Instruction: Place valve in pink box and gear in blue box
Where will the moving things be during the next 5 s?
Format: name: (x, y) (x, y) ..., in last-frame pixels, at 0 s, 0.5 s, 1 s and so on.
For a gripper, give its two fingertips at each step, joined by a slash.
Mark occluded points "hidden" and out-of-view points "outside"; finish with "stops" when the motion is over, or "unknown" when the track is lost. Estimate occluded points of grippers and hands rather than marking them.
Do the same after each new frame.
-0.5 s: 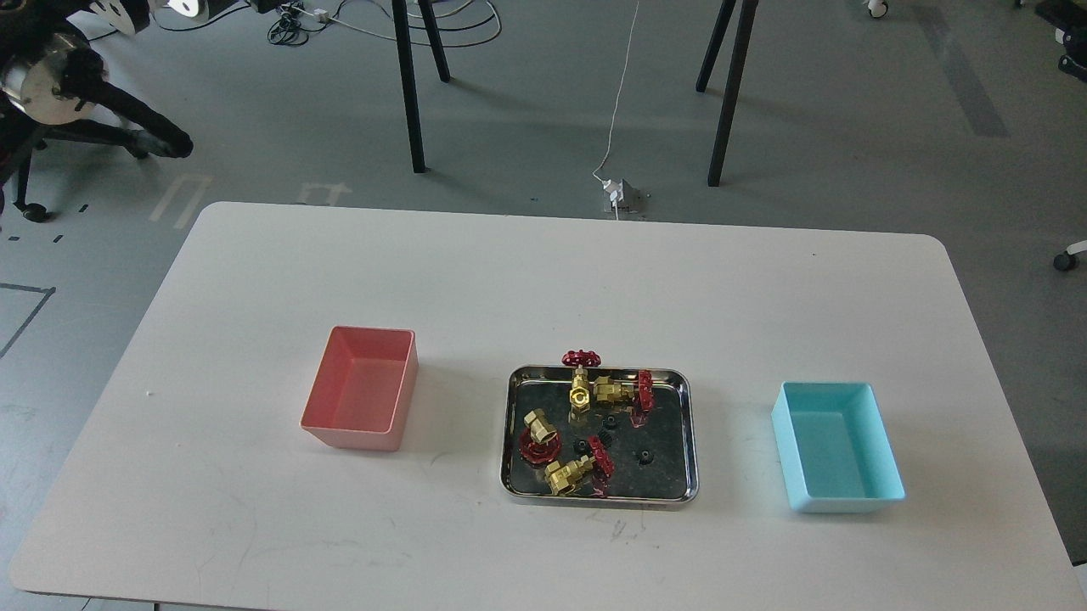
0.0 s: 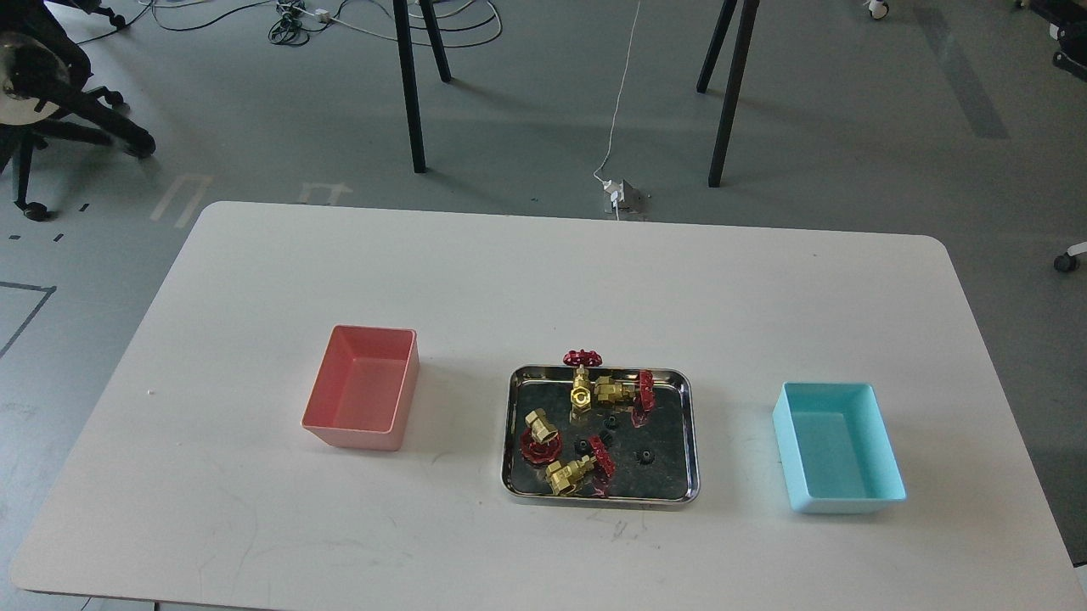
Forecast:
brass valve with red handwheel: (540, 438) (540, 438) (540, 438) (541, 437) (542, 433) (536, 389) (365, 344) (360, 389) (353, 395) stops
robot's left gripper: outside (485, 186)/(440, 146) (550, 381)/(501, 343) (561, 433)/(512, 401) (557, 431)/(532, 414) (549, 362)/(543, 359) (360, 328)/(353, 324) (370, 376)/(323, 352) (298, 174)/(248, 184) outside outside
robot's right gripper: outside outside outside outside outside outside outside outside (849, 24)/(882, 75) (653, 450)/(692, 403) (627, 498)/(644, 454)

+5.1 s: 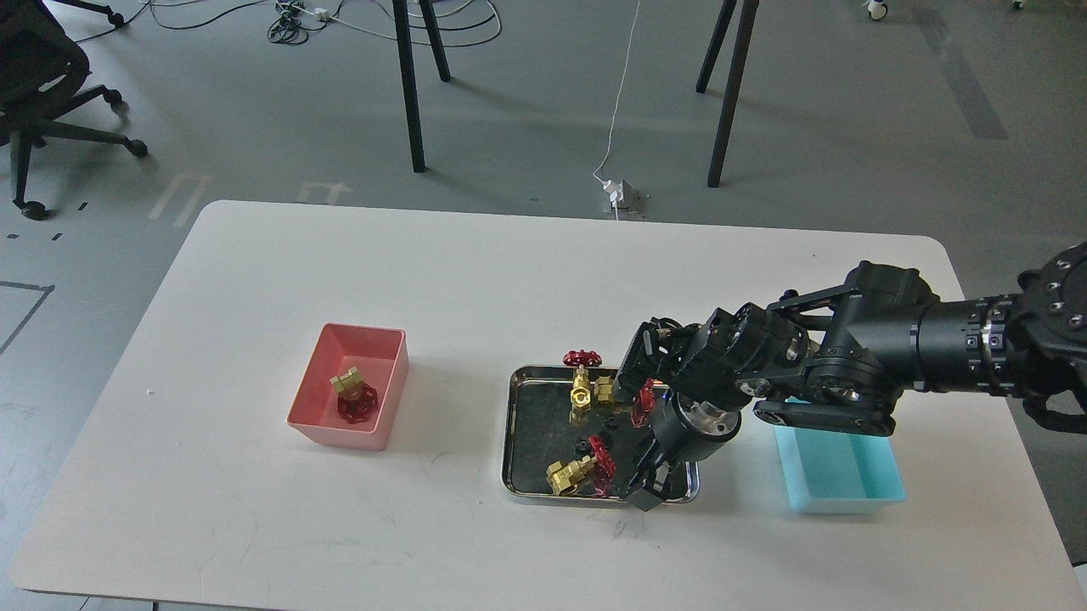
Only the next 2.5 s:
small black gear: hidden hidden (630, 480) (662, 474) (740, 463) (818, 451)
robot's right gripper: (625, 497)/(642, 453) (631, 476)/(648, 438) (630, 467)/(637, 453) (629, 453)/(630, 450) (801, 416)/(803, 414) (828, 451)/(874, 421)

